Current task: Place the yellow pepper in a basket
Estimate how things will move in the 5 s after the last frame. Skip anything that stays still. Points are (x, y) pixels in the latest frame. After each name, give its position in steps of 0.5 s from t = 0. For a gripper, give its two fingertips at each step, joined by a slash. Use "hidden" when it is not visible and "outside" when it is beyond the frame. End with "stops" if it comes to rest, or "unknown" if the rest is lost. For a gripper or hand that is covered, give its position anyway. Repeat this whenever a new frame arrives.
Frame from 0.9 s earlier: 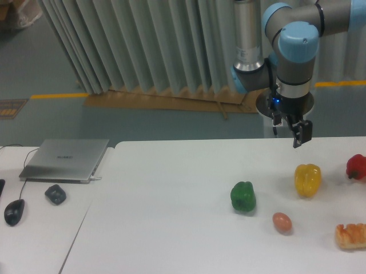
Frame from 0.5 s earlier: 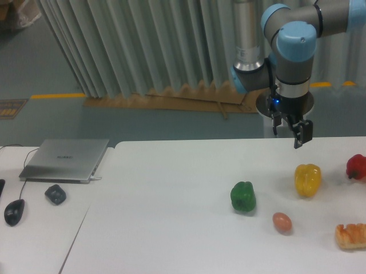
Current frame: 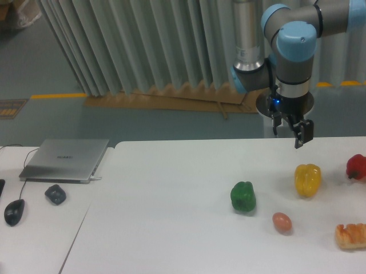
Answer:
yellow bell pepper: (308, 180) (308, 180) (308, 180) (308, 180) (308, 180) (308, 180) (308, 180) (308, 180) (308, 181) (311, 174) (328, 157)
gripper: (307, 145)/(285, 126) (308, 145)/(285, 127) (317, 152)/(286, 140) (333, 163)/(302, 155) (340, 179)/(309, 169) (337, 186)/(307, 175) (325, 184)/(297, 173) (326, 180)/(298, 169) (330, 183)/(304, 173) (326, 177)/(313, 172) (341, 158)/(329, 150)

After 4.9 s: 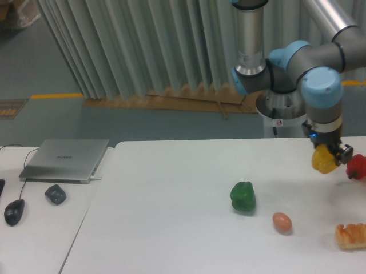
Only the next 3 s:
yellow bell pepper: (325, 158) (354, 152) hidden hidden hidden hidden hidden
gripper: (338, 159)/(326, 151) outside/(363, 143) outside outside outside outside outside

